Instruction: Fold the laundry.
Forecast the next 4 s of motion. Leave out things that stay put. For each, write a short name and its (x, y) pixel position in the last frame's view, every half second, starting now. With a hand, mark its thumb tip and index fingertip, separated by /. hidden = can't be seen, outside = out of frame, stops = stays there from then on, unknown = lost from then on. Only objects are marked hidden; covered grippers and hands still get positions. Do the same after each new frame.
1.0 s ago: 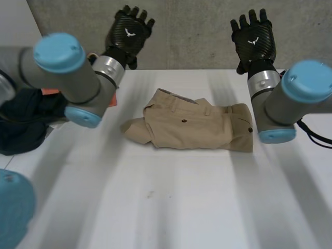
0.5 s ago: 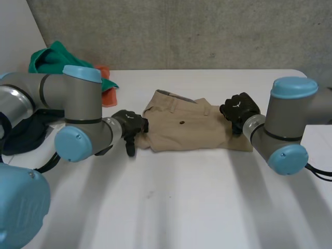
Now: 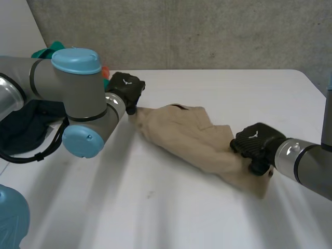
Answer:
khaki shorts: (199, 145) (192, 157) (198, 151) (204, 146) (210, 139) (143, 13) (156, 119) (156, 121) (156, 123)
left robot hand: (131, 113)/(140, 95) (109, 126)/(121, 90) (119, 131)/(130, 101) (130, 136)/(139, 113) (136, 130)/(146, 114) outside (107, 146)/(116, 129) (101, 152)/(110, 130) (95, 158)/(104, 132)
right robot hand: (253, 170)/(234, 149) (218, 130)/(195, 90) (218, 117)/(200, 85) (219, 104)/(205, 80) (222, 90)/(213, 75) outside (216, 149)/(205, 136) (219, 154)/(204, 135) (222, 159)/(204, 134)

